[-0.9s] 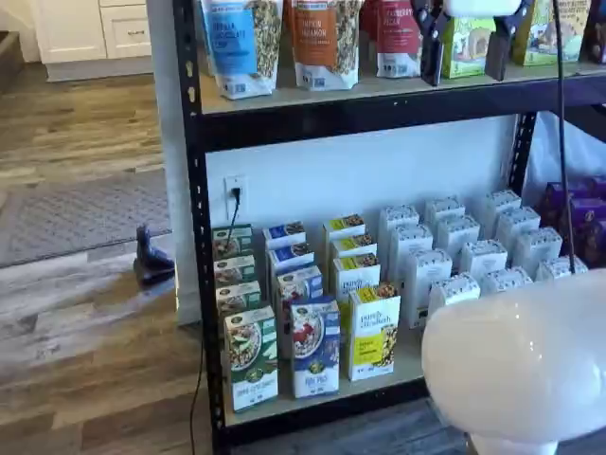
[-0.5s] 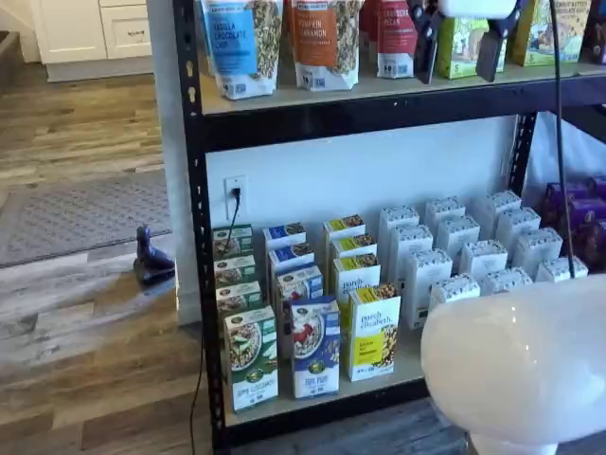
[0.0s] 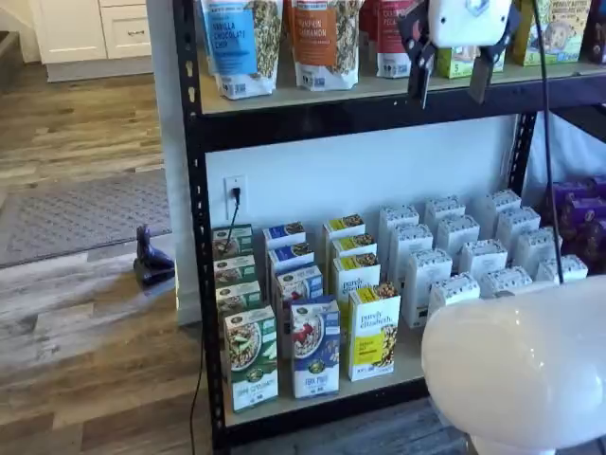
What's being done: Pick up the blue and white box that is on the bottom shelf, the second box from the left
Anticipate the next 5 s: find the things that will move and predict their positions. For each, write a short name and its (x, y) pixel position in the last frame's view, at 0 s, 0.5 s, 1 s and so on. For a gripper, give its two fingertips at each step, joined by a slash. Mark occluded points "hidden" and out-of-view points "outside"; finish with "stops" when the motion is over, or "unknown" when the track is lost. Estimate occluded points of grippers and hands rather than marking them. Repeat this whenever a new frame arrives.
robot gripper: (418, 104)/(478, 101) (400, 155)/(458, 148) (384, 209)/(440, 199) (367, 251)/(420, 242) (348, 288)/(401, 283) (330, 314)/(380, 307) (330, 327)/(377, 320) (324, 329)/(370, 322) (318, 331)/(363, 324) (315, 326)/(359, 317) (306, 325)/(349, 316)

